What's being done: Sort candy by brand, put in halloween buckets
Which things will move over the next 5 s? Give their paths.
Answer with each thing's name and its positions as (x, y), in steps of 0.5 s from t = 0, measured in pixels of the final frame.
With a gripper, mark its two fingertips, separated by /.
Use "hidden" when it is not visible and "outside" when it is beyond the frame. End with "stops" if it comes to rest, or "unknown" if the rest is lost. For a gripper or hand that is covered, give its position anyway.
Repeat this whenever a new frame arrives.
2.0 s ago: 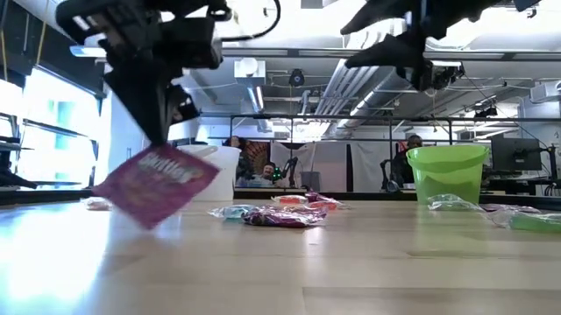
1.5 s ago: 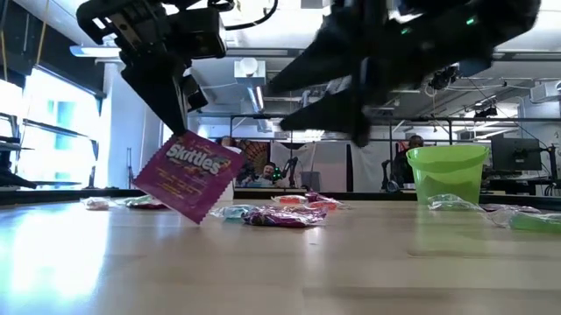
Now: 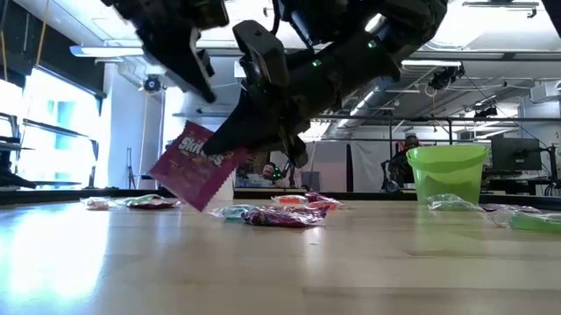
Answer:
purple Skittles packet: (198, 166) (286, 144) (373, 122) (426, 109) hidden hidden hidden hidden hidden hidden hidden
robot's left gripper: (215, 99)/(212, 93) (260, 50)/(261, 39) (275, 35)/(278, 24) (276, 33)/(281, 21) (274, 44)/(278, 33) (272, 50)/(275, 40) (270, 53)/(274, 43) (270, 53)/(274, 44) (269, 57)/(273, 48) stops
robot's right gripper: (209, 150)/(209, 150) (275, 115)/(275, 115) (371, 96)/(371, 96) (441, 109)/(441, 109) (452, 153)/(452, 153) (432, 136)/(446, 137) (382, 87)/(388, 91) (336, 104)/(345, 112) (314, 148)/(327, 149) (311, 176)/(330, 177) (311, 195)/(330, 198)

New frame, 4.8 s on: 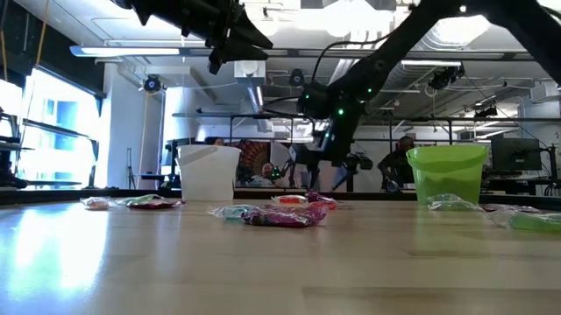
purple Skittles packet: (321, 199) (321, 199) (321, 199) (322, 194) (325, 174) (371, 133) (417, 111) hidden hidden hidden hidden
robot's left gripper: (269, 57)/(272, 48) (268, 57)/(272, 48) (268, 57)/(272, 48) (268, 57)/(272, 48) (269, 57)/(273, 47) (269, 56)/(273, 47) (269, 56)/(273, 47) (269, 56)/(273, 47) (263, 67)/(267, 60) (205, 111)/(206, 105) (182, 162)/(184, 160)
robot's right gripper: (311, 188)/(331, 190) (317, 199)/(331, 201) (321, 198)/(321, 198) (314, 191)/(314, 191) (318, 180)/(318, 180) (372, 132)/(372, 132) (427, 123)/(427, 123) (437, 164)/(437, 164) (413, 140)/(423, 139) (365, 98)/(366, 98) (343, 73)/(346, 76)

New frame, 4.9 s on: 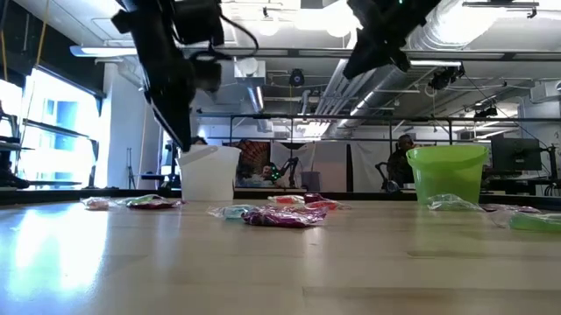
purple Skittles packet: (155, 203) (154, 202) (152, 201) (152, 200) (209, 127) (267, 53) (290, 14) (290, 5) (308, 16) (355, 45) (402, 73)
robot's left gripper: (187, 153)/(188, 149) (176, 190)/(179, 193) (171, 204)/(173, 207) (172, 203)/(172, 203) (241, 136)/(241, 135) (290, 45)/(290, 45) outside outside outside (294, 2)/outside (294, 20)/(298, 4)
robot's right gripper: (345, 76)/(347, 78) (342, 69)/(347, 74) (342, 68)/(348, 74) (342, 68)/(347, 73) (333, 50)/(338, 58) (318, 21)/(330, 36) outside/(310, 3) outside/(303, 1) outside (311, 3)/(311, 4) (380, 45)/(381, 45)

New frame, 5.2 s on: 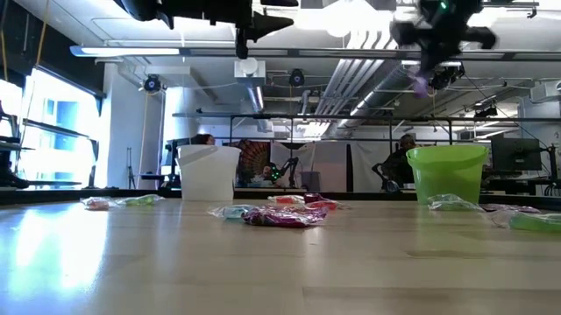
robot's left gripper: (294, 21)/(299, 5) (294, 22)/(299, 6) (294, 22)/(299, 6) (294, 24)/(298, 9) (294, 28)/(298, 12) (293, 32)/(298, 18) (293, 34)/(298, 20) (292, 42)/(298, 29) stops
robot's right gripper: (422, 77)/(423, 77) (443, 124)/(444, 124) (439, 153)/(439, 153) (438, 152)/(455, 154) (435, 131)/(441, 131) (416, 86)/(416, 86) (445, 74)/(445, 74) outside outside outside outside

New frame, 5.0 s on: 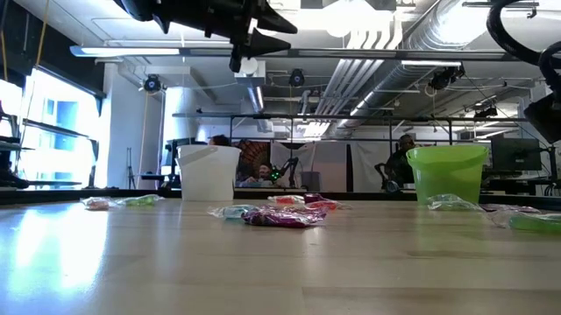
green candy in clear wrapper: (531, 221) (531, 221) (531, 221) (531, 221) (516, 221) (501, 220) stops
robot's right gripper: outside outside outside outside outside outside (521, 59)/(521, 59) outside outside outside outside

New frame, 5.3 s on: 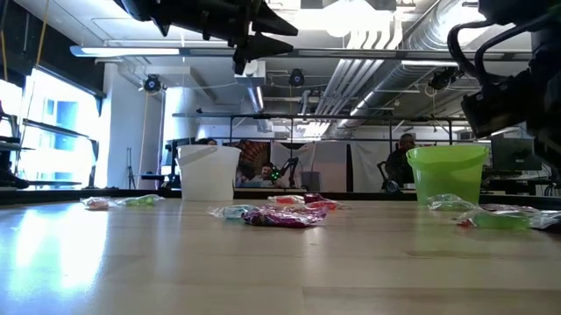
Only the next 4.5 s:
purple Skittles packet: (558, 226) (557, 215) (526, 168) (437, 101) (419, 112) (444, 135) (439, 135) (435, 135) (436, 135) (439, 141)
green candy in clear wrapper: (495, 220) (487, 220) (475, 219) stops
robot's right gripper: outside outside (541, 169)/(540, 170) (415, 99)/(416, 100) (416, 111)/(417, 112) (440, 136)/(441, 136) (441, 138)/(443, 138) (434, 135)/(435, 135) (434, 134)/(435, 134) (440, 140)/(440, 140)

